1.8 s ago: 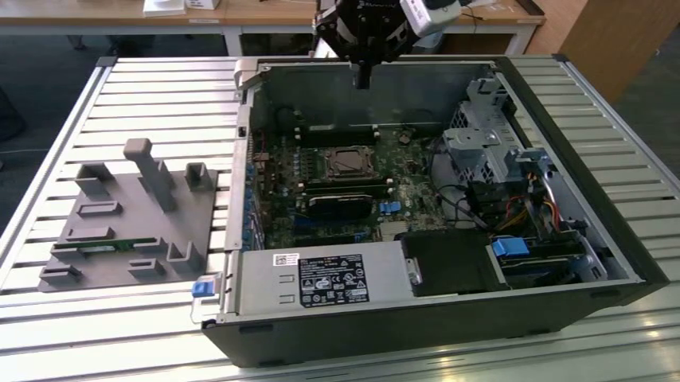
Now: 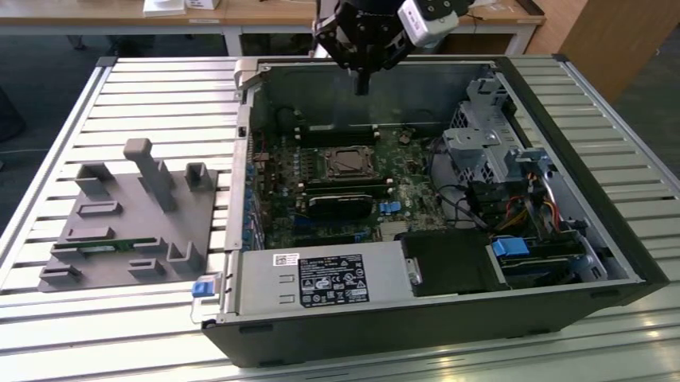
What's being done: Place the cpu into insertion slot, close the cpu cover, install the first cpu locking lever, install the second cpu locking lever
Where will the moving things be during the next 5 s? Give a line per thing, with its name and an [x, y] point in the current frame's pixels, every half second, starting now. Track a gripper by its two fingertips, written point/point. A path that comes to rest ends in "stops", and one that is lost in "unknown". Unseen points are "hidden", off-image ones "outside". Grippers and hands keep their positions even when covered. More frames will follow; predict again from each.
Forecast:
gripper: [360, 99]/[359, 99] [359, 103]/[359, 103] [358, 108]/[358, 108] [358, 113]/[358, 113] [358, 116]/[357, 116] [358, 118]/[358, 118] [358, 119]/[358, 119] [358, 121]/[358, 121] [358, 125]/[357, 125] [357, 130]/[357, 130] [357, 134]/[356, 134]

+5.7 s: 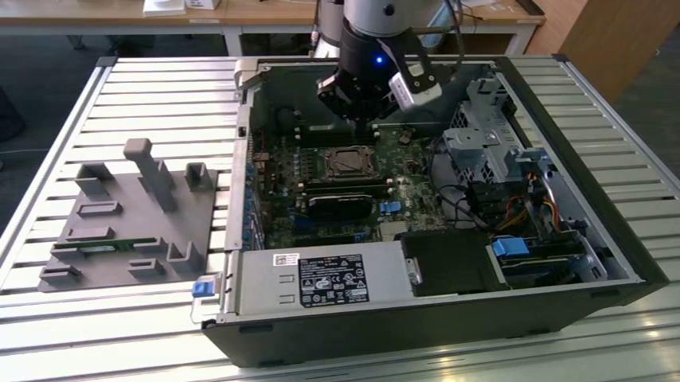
gripper: [357, 141]/[357, 141] [357, 146]/[356, 146] [356, 152]/[356, 152] [356, 154]/[355, 154] [356, 155]/[355, 155] [355, 159]/[355, 159] [354, 162]/[354, 162] [354, 162]/[354, 162] [351, 166]/[351, 166] [345, 169]/[344, 169] [345, 171]/[344, 171]

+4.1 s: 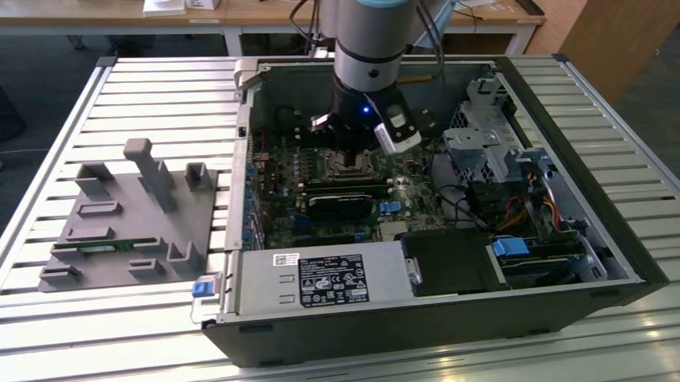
gripper: [350, 167]/[349, 167] [345, 169]/[344, 169] [345, 172]/[344, 172] [340, 174]/[340, 174] [337, 178]/[336, 178] [336, 181]/[336, 181] [334, 182]/[333, 182] stops

